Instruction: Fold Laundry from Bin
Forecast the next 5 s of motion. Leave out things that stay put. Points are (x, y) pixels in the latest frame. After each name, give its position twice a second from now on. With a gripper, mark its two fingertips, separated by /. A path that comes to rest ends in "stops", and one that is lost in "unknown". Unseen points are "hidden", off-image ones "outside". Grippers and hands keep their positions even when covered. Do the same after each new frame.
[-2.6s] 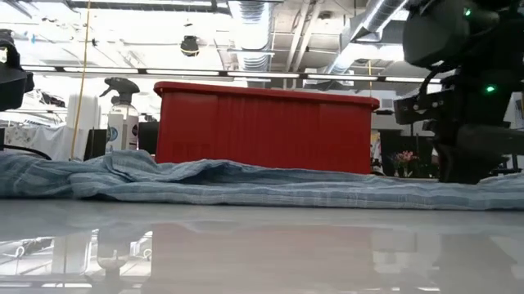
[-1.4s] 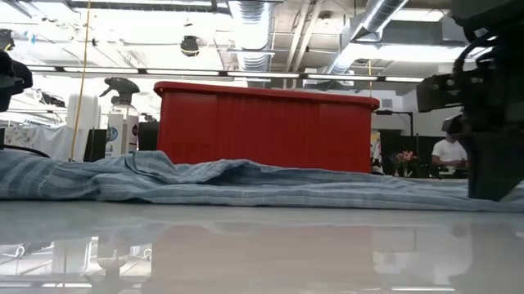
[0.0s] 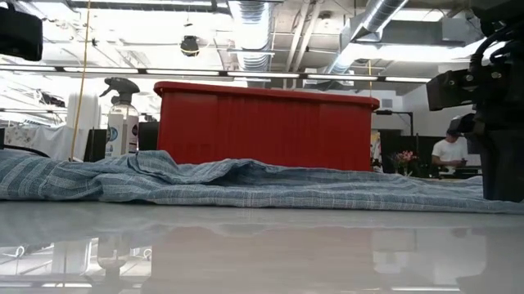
left gripper: outside outside outside outside outside (56, 130)/(61, 127) (51, 172)/(56, 168) (46, 172)/(51, 169) (38, 146)/(44, 142) (29, 120)/(35, 116) (16, 149)/(20, 146)
right gripper: (488, 198)/(509, 201) (489, 198)/(510, 201) (496, 199)/(515, 201) (510, 200)/(522, 202) (517, 201)/(522, 203) (517, 201)/(522, 203) (475, 173)/(485, 175) (383, 137)/(393, 140) (337, 155)/(347, 159) (321, 183)/(333, 188) (269, 124)/(277, 129)

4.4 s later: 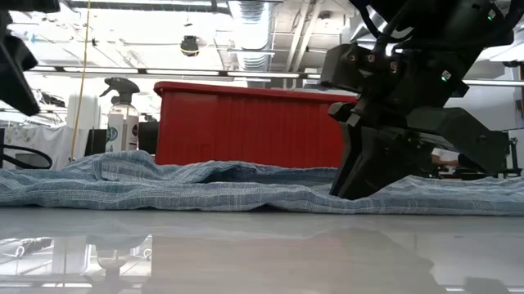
left gripper: (32, 114)/(38, 110) (19, 144)/(23, 140) (5, 173)/(8, 170) (0, 182)/(3, 180) (54, 137)/(59, 134) (62, 137)/(71, 133) (64, 147)/(72, 143) (67, 156)/(75, 153) (71, 166)/(77, 163) (81, 147)/(86, 144) (90, 130)/(95, 127)
right gripper: (332, 195)/(344, 199) (279, 136)/(288, 141) (227, 76)/(232, 82) (170, 83)/(176, 91) (226, 110)/(245, 124) (334, 83)/(369, 86) (364, 68)/(403, 65) (374, 59)/(414, 52) (383, 49)/(425, 39) (372, 52)/(412, 44) (285, 77)/(312, 86)

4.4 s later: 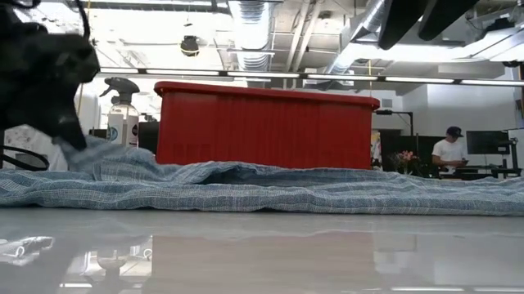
blue striped cloth: (249, 186) (247, 185) (245, 183) (244, 183) (244, 183) (244, 183) (241, 180) (237, 178) (237, 177) (238, 179) (239, 181)
left gripper: (79, 149)/(85, 146) (89, 133)/(94, 129) (98, 116)/(103, 112) (103, 108)/(108, 104) (105, 105)/(110, 102) (106, 105)/(110, 101) (102, 96)/(106, 92) (80, 98)/(85, 94) (71, 91)/(77, 88) (57, 106)/(63, 103) (48, 121)/(54, 117)
right gripper: (383, 48)/(425, 38) (297, 74)/(326, 81) (210, 99)/(226, 123) (168, 138)/(183, 161) (155, 173)/(170, 187) (158, 179)/(163, 183) (177, 152)/(181, 157) (195, 141)/(200, 146) (203, 143)/(209, 148) (213, 152)/(218, 157) (218, 159)/(224, 163)

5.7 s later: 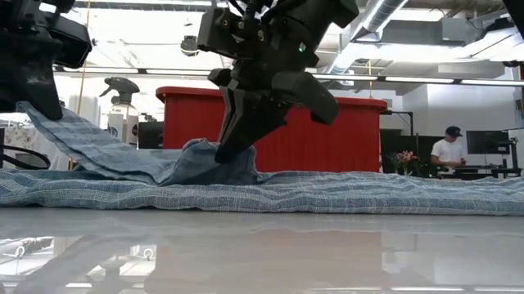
left gripper: (56, 120)/(61, 117) (48, 147)/(55, 143) (31, 160)/(40, 158) (38, 151)/(47, 148) (59, 137)/(72, 120) (89, 130)/(102, 108) (109, 154)/(118, 143) (97, 168)/(104, 163) (82, 171)/(88, 168) (78, 145)/(81, 115) (37, 162)/(58, 143)
right gripper: (215, 158)/(221, 163) (217, 160)/(222, 164) (218, 161)/(224, 165) (219, 162)/(224, 166) (221, 163)/(227, 167) (223, 164)/(229, 168) (223, 164)/(229, 168) (236, 169)/(243, 173) (243, 164)/(265, 172) (234, 140)/(261, 147) (225, 131)/(253, 138)

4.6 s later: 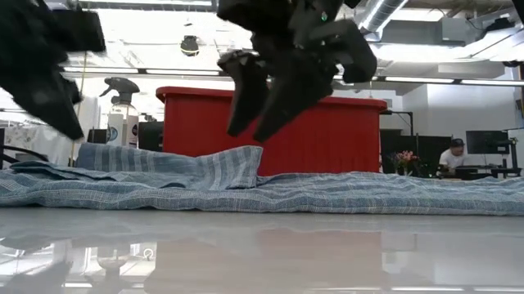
left gripper: (78, 139)/(80, 101) (27, 167)/(53, 154) (34, 164)/(55, 157) (62, 155)/(73, 150) (111, 156)/(116, 151) (115, 163)/(121, 159) (106, 179)/(112, 175) (101, 177)/(107, 174) (96, 176)/(102, 173) (102, 133)/(107, 130) (128, 123)/(133, 120)
right gripper: (232, 134)/(259, 140) (223, 131)/(251, 137) (222, 131)/(250, 137) (216, 128)/(239, 133) (190, 120)/(200, 126) (203, 164)/(210, 170) (213, 181)/(219, 186) (212, 179)/(218, 184) (211, 177)/(217, 182) (215, 158)/(220, 163) (237, 167)/(241, 171)

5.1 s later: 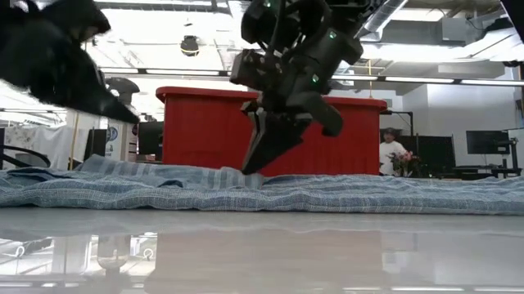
left gripper: (134, 123)/(139, 120) (127, 171)/(132, 168) (123, 179)/(128, 177) (120, 180)/(126, 177) outside outside outside outside outside outside outside
right gripper: (242, 171)/(246, 174) (248, 173)/(254, 177) (261, 174)/(269, 178) (291, 146)/(297, 149) (288, 132)/(294, 135) (276, 124)/(283, 126) (264, 115)/(272, 118) (239, 137)/(258, 149) (216, 158)/(244, 175) (201, 160)/(222, 169) (202, 159)/(210, 162)

